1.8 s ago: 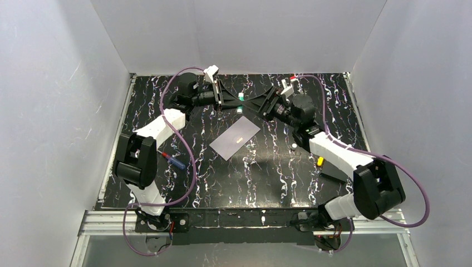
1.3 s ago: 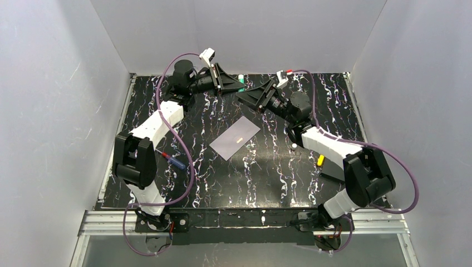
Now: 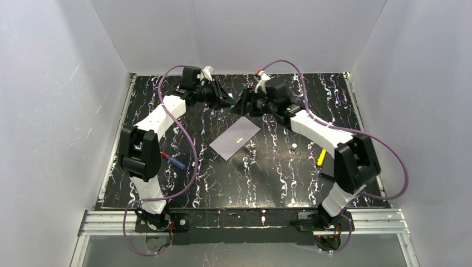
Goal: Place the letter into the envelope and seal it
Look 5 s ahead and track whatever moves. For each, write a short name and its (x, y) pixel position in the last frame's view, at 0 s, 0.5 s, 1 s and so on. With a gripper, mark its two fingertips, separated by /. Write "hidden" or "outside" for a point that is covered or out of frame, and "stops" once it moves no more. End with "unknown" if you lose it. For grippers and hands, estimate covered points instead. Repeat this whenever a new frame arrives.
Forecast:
green and white glue stick: (232, 103) (234, 91) (233, 86) (225, 104) (225, 105) (227, 93) (226, 96) (226, 99) (226, 97) (227, 99) (226, 117)
robot's left gripper: (233, 104)/(235, 102) (237, 93)/(238, 91) (237, 88)/(238, 85) (225, 105)/(227, 102) (225, 106)/(227, 104) (229, 94)/(230, 94) (228, 96)/(228, 98) (228, 99)/(228, 101) (229, 96)/(231, 97) (232, 99)/(233, 99) (230, 125)/(231, 124)
robot's right gripper: (231, 110)/(243, 111) (236, 94)/(239, 100) (236, 93)/(237, 93) (227, 108)/(227, 108) (230, 104)/(239, 106) (231, 84)/(234, 86) (229, 86)/(231, 83) (220, 88)/(221, 87) (223, 85)/(224, 85) (227, 84)/(228, 84) (275, 97)/(282, 102)

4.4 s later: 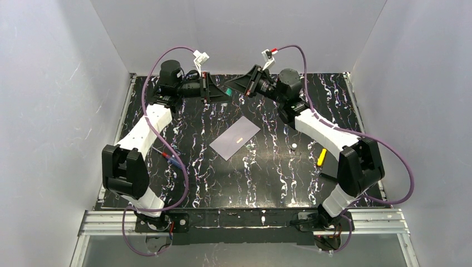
green and white glue stick: (227, 95) (226, 115) (225, 127) (225, 127) (227, 128) (236, 138) (243, 144) stops
small white cap: (294, 146) (294, 146) (294, 146) hidden hidden hidden (265, 138) (259, 138) (253, 138) stops
robot's left gripper: (232, 98)/(233, 98) (231, 119)/(231, 119) (229, 131)/(230, 131) (229, 131)/(230, 131) (229, 131)/(230, 131) (240, 138)/(241, 138) (245, 148)/(246, 150) stops
robot's right gripper: (225, 83)/(226, 83) (268, 83)/(273, 88) (290, 143)/(302, 146) (292, 147)/(297, 148) (293, 147)/(296, 148) (281, 140)/(285, 141) (261, 134)/(264, 136) (257, 136)/(259, 138) stops

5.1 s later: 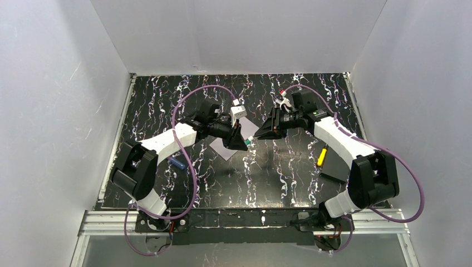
green and white glue stick: (245, 144) (246, 142) (246, 147) (246, 147) (246, 143) (246, 138) (247, 138) (247, 137) stops
small white cap: (251, 138) (252, 136) (251, 142) (251, 143) (252, 137) (252, 132) (252, 132) (253, 131) (252, 129) stops
robot's left gripper: (247, 147)/(248, 149) (249, 145)/(250, 147) (247, 147)/(247, 150) (246, 151)/(246, 153) (246, 147)/(247, 150) (247, 141)/(248, 143) (249, 140)/(249, 143) (249, 139)/(250, 142) (247, 141)/(249, 143) (247, 136)/(248, 137) (246, 138)/(248, 139)
robot's right gripper: (255, 135)/(257, 137) (253, 134)/(255, 136) (252, 140)/(254, 141) (250, 146)/(252, 148) (249, 139)/(252, 140) (250, 122)/(259, 124) (250, 126)/(255, 128) (251, 129)/(253, 130) (251, 133)/(253, 134) (249, 128)/(251, 129) (247, 130)/(249, 130)

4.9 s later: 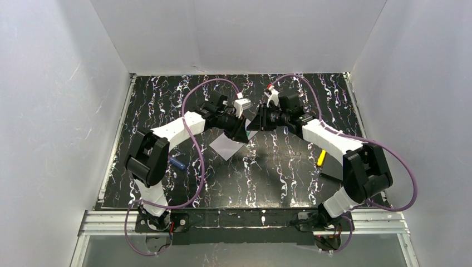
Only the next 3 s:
green and white glue stick: (247, 134) (238, 131) (243, 152) (246, 155) (249, 158) (252, 161) (252, 161)
small white cap: (250, 128) (240, 124) hidden hidden hidden (257, 155) (257, 155)
robot's left gripper: (246, 138)/(248, 139) (239, 136)/(241, 137) (242, 155)/(245, 156) (246, 161)/(251, 164) (245, 161)/(252, 164) (226, 132)/(246, 141) (143, 100)/(175, 101)
robot's right gripper: (247, 130)/(249, 130) (252, 115)/(262, 120) (275, 123)/(287, 129) (285, 133)/(298, 139) (285, 135)/(298, 141) (297, 118)/(312, 125) (334, 81)/(359, 93)

